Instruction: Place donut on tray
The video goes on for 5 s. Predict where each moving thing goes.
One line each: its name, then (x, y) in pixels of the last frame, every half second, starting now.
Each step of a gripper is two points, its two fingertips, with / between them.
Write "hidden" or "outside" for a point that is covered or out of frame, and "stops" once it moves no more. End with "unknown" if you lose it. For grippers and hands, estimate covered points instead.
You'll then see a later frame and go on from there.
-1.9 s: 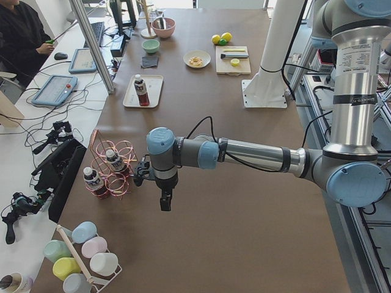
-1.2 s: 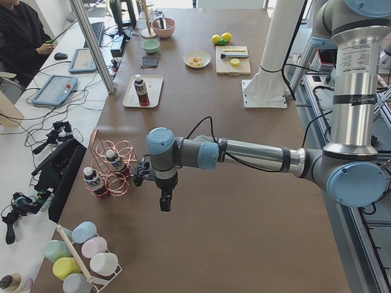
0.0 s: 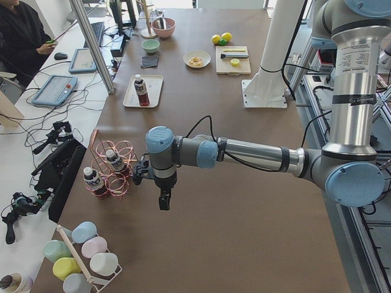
right gripper: outside outside outside outside outside outside (187, 10)/(187, 7) (188, 21)/(188, 18) (190, 34)/(190, 31) (191, 46)/(192, 43) (194, 51)/(195, 48)

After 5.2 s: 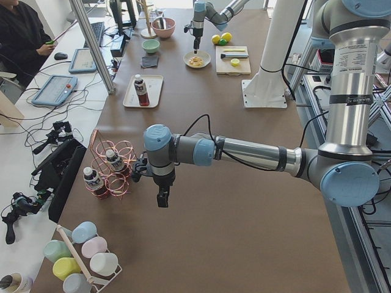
cream round plate: (197, 59) (197, 59) (195, 59) (185, 56) (174, 52) (163, 48) (157, 59) (150, 71) (145, 81) (145, 83) (145, 85)
golden donut: (195, 61) (195, 61) (194, 62) (184, 58) (173, 54) (161, 50) (155, 61) (149, 73) (144, 83) (144, 86) (144, 87)
right gripper: (195, 54)/(196, 50) (196, 54)/(197, 51) (197, 53)/(197, 52) (188, 50)/(188, 49) (178, 46)/(179, 45) (168, 42)/(169, 41) (162, 53)/(163, 52) (157, 65)/(158, 63) (152, 73)/(153, 72) (150, 74)/(154, 72) (152, 68)/(157, 66)

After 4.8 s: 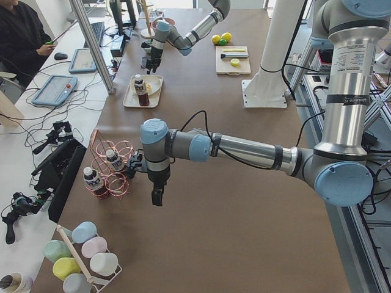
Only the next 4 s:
left gripper: (157, 205)/(158, 201) (157, 205)/(158, 201) (158, 206)/(158, 201) (158, 206)/(159, 202) (159, 207)/(160, 202) (161, 208)/(161, 204) (164, 208)/(165, 204) (169, 207)/(170, 203) (174, 206)/(174, 201)
right gripper: (148, 74)/(154, 73) (157, 58)/(161, 57) (165, 42)/(169, 42) (175, 30)/(177, 29) (183, 24)/(185, 22) outside outside outside outside

